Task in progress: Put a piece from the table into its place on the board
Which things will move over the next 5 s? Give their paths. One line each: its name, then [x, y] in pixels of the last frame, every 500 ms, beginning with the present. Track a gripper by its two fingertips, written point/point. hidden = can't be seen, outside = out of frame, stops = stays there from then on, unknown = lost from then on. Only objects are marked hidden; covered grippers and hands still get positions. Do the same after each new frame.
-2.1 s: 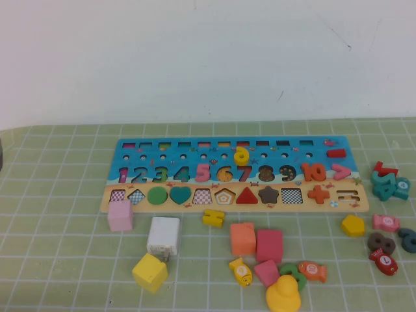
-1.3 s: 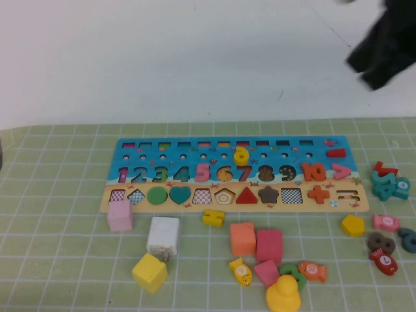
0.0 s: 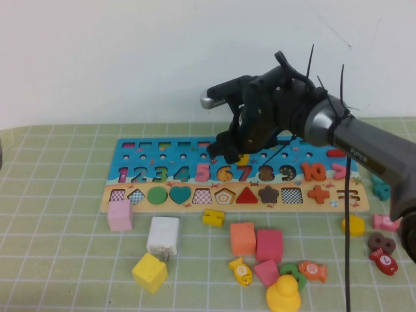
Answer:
yellow number 6 piece: [241, 156] [242, 156] [253, 160] [247, 190] [222, 278] [213, 292] [202, 288] [186, 282] [190, 292] [190, 296] [191, 301]
robot's right gripper: [230, 156]/[253, 147] [236, 158]/[254, 151] [252, 150]/[266, 144] [229, 205]/[241, 194] [219, 284]/[229, 272] [210, 299]/[220, 289] [199, 294]/[210, 285] [176, 278]/[195, 267] [204, 228]/[211, 226] [178, 260]/[178, 260] [182, 310]/[182, 310]

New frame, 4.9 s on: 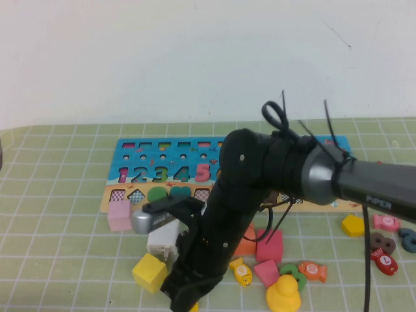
yellow number 6 piece: [191, 301] hidden [209, 286] [209, 279] [209, 279] hidden [209, 279] [210, 279] [210, 279] [199, 279] [179, 278]
robot's right gripper: [176, 309]/[176, 309] [192, 308]/[192, 308] [199, 297]/[199, 297] [216, 254]/[216, 254] [227, 257]/[228, 257] [224, 281]/[224, 280] [217, 267]/[230, 254] [203, 283]/[217, 268] [201, 283]/[215, 269] [205, 280]/[210, 274] [173, 279]/[179, 275]

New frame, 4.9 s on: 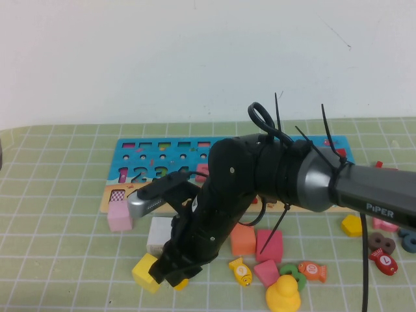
yellow number 6 piece: [177, 278] [183, 279] [191, 271] [201, 265] stops
robot's right gripper: [172, 278]/[178, 273] [176, 284]/[189, 272] [188, 271]/[203, 258] [200, 254]/[215, 242] [208, 152]/[208, 151] [288, 137]/[288, 137] [404, 207]/[404, 207] outside outside outside outside

